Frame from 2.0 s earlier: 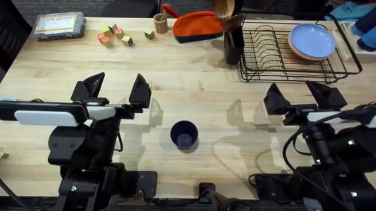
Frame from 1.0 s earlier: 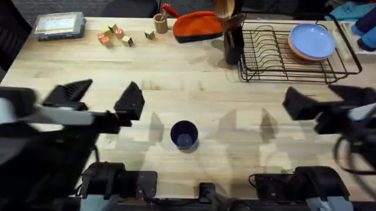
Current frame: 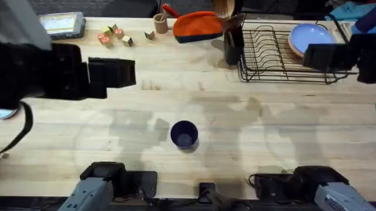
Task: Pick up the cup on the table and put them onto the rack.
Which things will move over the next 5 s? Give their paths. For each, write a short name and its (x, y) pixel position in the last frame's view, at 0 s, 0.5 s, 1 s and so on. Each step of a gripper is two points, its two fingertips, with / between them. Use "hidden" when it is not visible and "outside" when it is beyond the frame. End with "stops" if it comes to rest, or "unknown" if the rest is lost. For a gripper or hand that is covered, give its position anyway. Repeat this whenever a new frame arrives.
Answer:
robot's left gripper: (81, 70)/(125, 71) (83, 69)/(126, 69) (84, 73)/(126, 74) (89, 72)/(131, 73) (89, 72)/(131, 73) (89, 72)/(131, 73) (89, 72)/(131, 73) (72, 71)/(118, 73) (47, 67)/(97, 66) (44, 66)/(90, 62) (50, 66)/(93, 62)
robot's right gripper: (309, 49)/(353, 48) (311, 44)/(354, 45) (306, 40)/(347, 40) (242, 68)/(270, 54) (195, 117)/(214, 90) (189, 129)/(206, 101) (188, 131)/(204, 106) (187, 132)/(203, 107) (187, 132)/(203, 106) (185, 130)/(201, 105) (184, 131)/(199, 108)

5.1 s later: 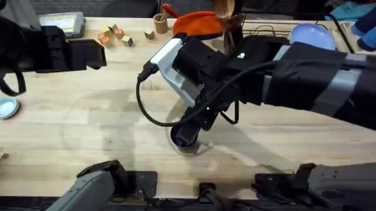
dark blue cup: (184, 135) (190, 135) (209, 90) (236, 59) (263, 29) (262, 32) (254, 49) (252, 56) stops
robot's right gripper: (184, 131)/(199, 108) (192, 120)/(192, 120) (213, 76)/(213, 76) (281, 13)/(281, 13) outside (276, 21)/(276, 21) (263, 41)/(263, 41) (262, 48)/(263, 48) (260, 48)/(266, 47) (259, 48)/(266, 47) (262, 41)/(271, 40)

